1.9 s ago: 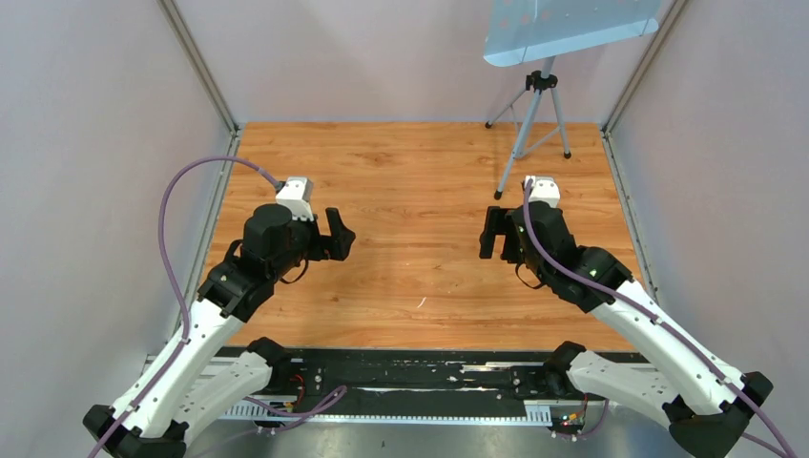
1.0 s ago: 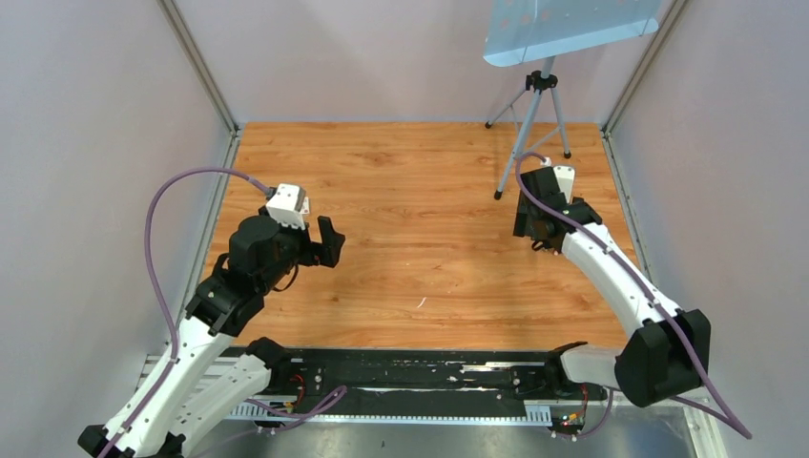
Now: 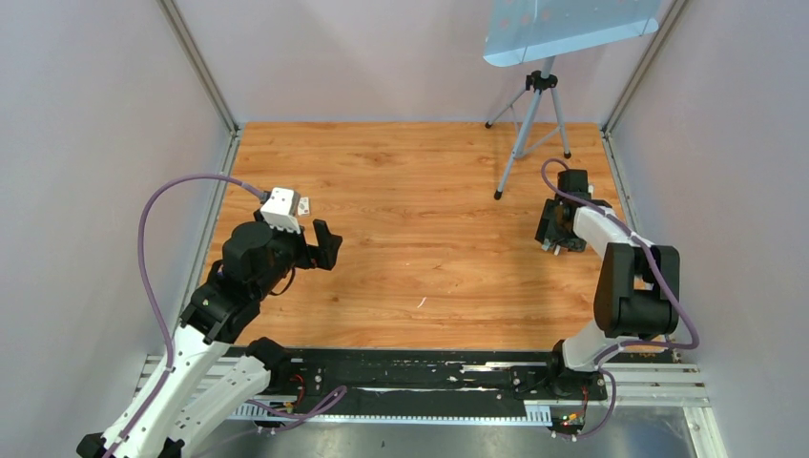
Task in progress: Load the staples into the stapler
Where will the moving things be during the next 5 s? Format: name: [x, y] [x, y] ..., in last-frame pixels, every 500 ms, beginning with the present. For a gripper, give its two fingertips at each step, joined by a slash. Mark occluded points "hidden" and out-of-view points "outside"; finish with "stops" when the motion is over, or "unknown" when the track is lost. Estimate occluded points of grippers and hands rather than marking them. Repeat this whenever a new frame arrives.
light blue stapler: [554, 242] hidden hidden [444, 235] [412, 245] [406, 247] [404, 248] [400, 251] [398, 258] [396, 261] [394, 264]
left gripper: [317, 220]/[343, 238] [319, 219]/[343, 238] [320, 218]/[343, 238] [332, 203]/[366, 234] [343, 203]/[390, 233] [352, 205]/[401, 235] [364, 215]/[404, 242] [396, 243]/[402, 248] [396, 246]/[399, 251] [394, 249]/[398, 254] [393, 252]/[396, 257]
right gripper: [540, 242]/[568, 249] [535, 238]/[558, 245] [530, 234]/[548, 240] [444, 245]/[453, 258] [410, 257]/[423, 272] [402, 260]/[414, 273] [398, 262]/[412, 276] [395, 267]/[415, 287] [408, 267]/[431, 288] [404, 268]/[422, 283] [400, 268]/[412, 278]

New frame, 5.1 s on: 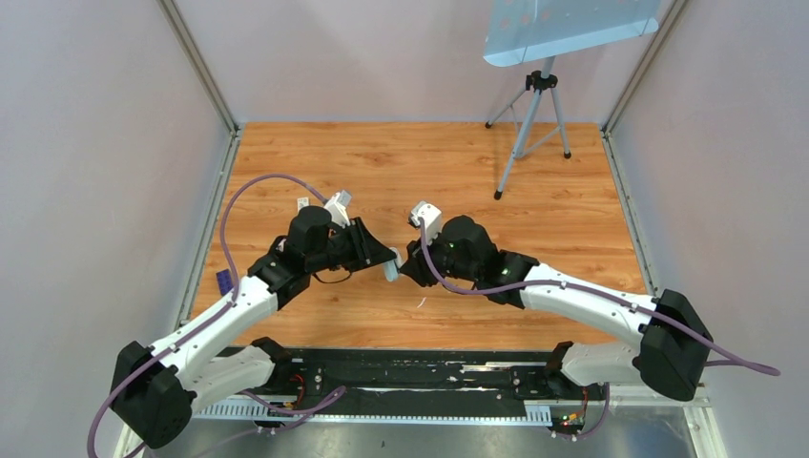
left gripper: [393, 253]/[396, 258] [388, 252]/[394, 258] [388, 253]/[394, 260] [392, 257]/[394, 262] [392, 259]/[394, 264] [391, 263]/[393, 268] [382, 262]/[383, 268] [381, 266]/[383, 272] [379, 264]/[381, 271] [361, 232]/[373, 265] [354, 223]/[376, 258]
right gripper: [399, 268]/[410, 277] [393, 269]/[401, 276] [392, 267]/[397, 272] [392, 263]/[396, 268] [394, 263]/[398, 268] [402, 261]/[405, 266] [410, 257]/[411, 263] [411, 262]/[411, 268] [408, 261]/[408, 267] [408, 281]/[410, 288] [389, 279]/[390, 286]

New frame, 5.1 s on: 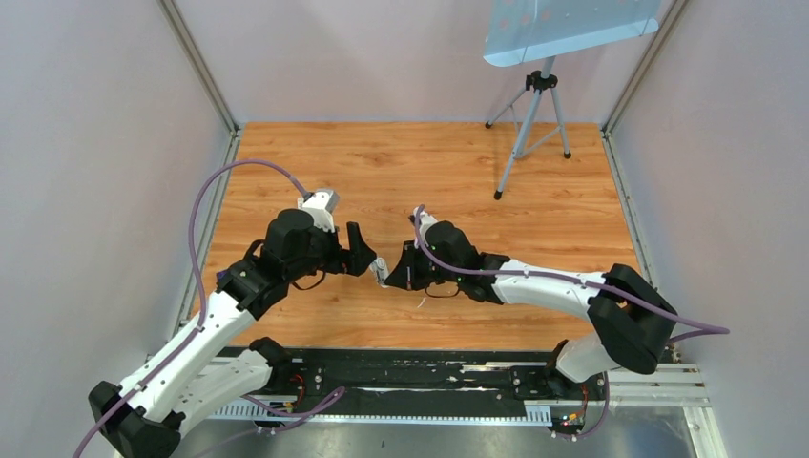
light blue stapler: [380, 272] [382, 269] [380, 268] [380, 266] [382, 257] [388, 235] [395, 216] [398, 211] stops
left gripper: [353, 223]/[377, 257] [355, 217]/[380, 251] [355, 221]/[378, 249] [373, 244]/[376, 250] [379, 237]/[379, 243] [389, 222]/[382, 226] [399, 211]/[390, 212] [404, 207]/[393, 208] [410, 204]/[395, 204] [406, 196]/[382, 199] [362, 202]/[335, 208]
right gripper: [386, 278]/[387, 285] [384, 276]/[386, 282] [384, 276]/[385, 282] [383, 276]/[385, 283] [386, 276]/[398, 287] [405, 273]/[423, 290] [425, 271]/[439, 291] [432, 271]/[444, 292] [438, 269]/[449, 292] stops

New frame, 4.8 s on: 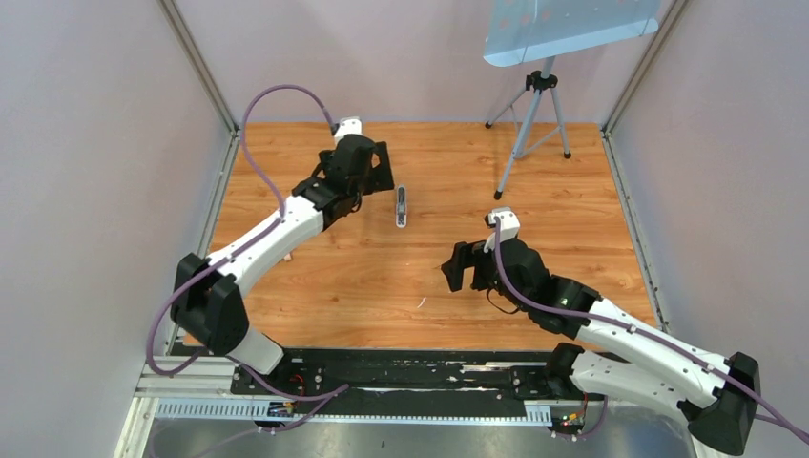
pink and white stapler: [282, 249] [282, 249] [282, 249] [282, 249] [285, 250] [297, 248] [326, 241] [360, 238] [374, 244] stops
left gripper: [392, 187]/[367, 191] [315, 224]/[286, 235] [307, 233]/[276, 245] [300, 241]/[267, 254] [300, 246]/[272, 257] [308, 244]/[292, 253] [335, 241]/[330, 249] [368, 243]/[365, 251] [381, 250]/[379, 256] stops
right gripper: [441, 266]/[454, 291] [445, 267]/[458, 292] [447, 267]/[459, 292] [449, 267]/[461, 292] [449, 267]/[461, 292] [439, 260]/[453, 281] [420, 247]/[437, 261] [393, 236]/[414, 246] [380, 237]/[398, 244] [377, 239]/[385, 244] [376, 239]/[380, 244]

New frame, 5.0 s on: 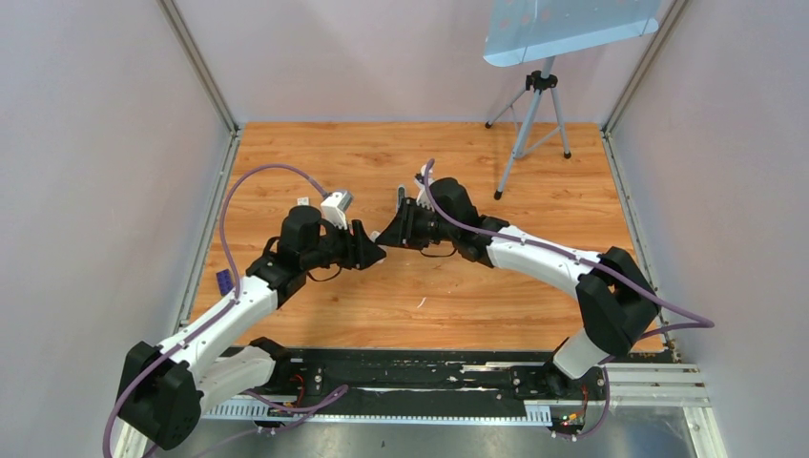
pink and white stapler: [377, 245] [398, 230] [402, 237] [404, 241] [403, 239] [401, 236] [398, 236] [398, 247] [404, 255] [404, 253] [408, 263]
left gripper: [380, 248]/[384, 257] [391, 245]/[392, 252] [396, 250]/[397, 256] [399, 253]/[401, 258] [399, 250]/[400, 255] [398, 246]/[400, 251] [396, 248]/[397, 253] [388, 255]/[389, 261] [388, 254]/[388, 263] [385, 253]/[385, 262] [373, 240]/[382, 261]
right gripper: [375, 239]/[379, 244] [399, 223]/[402, 228] [406, 230]/[407, 236] [409, 235]/[410, 242] [406, 238]/[407, 245] [403, 246]/[405, 252] [399, 249]/[400, 254] [406, 260]/[407, 267] [419, 265]/[419, 272] stops

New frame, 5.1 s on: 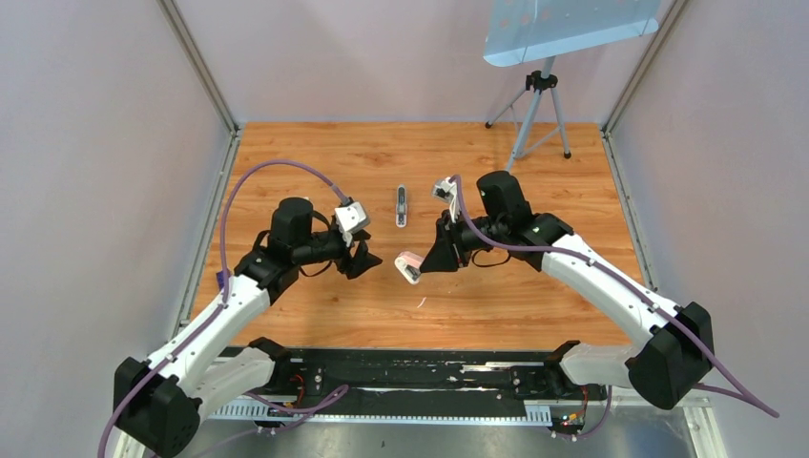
pink and white stapler: [410, 267] [408, 258] [407, 238] [407, 226] [408, 222] [408, 223] [414, 237] [416, 252] stops
left gripper: [369, 235]/[382, 261] [378, 226]/[394, 258] [391, 228]/[403, 249] [398, 227]/[408, 244] [400, 227]/[412, 244] [404, 232]/[412, 241] [406, 245]/[408, 254] [400, 251]/[401, 262] stops
right gripper: [421, 264]/[421, 271] [418, 257]/[418, 263] [416, 242]/[416, 248] [417, 232]/[417, 238] [417, 228]/[417, 235] [418, 231]/[418, 237] [427, 247]/[425, 254] [435, 261]/[432, 269] stops

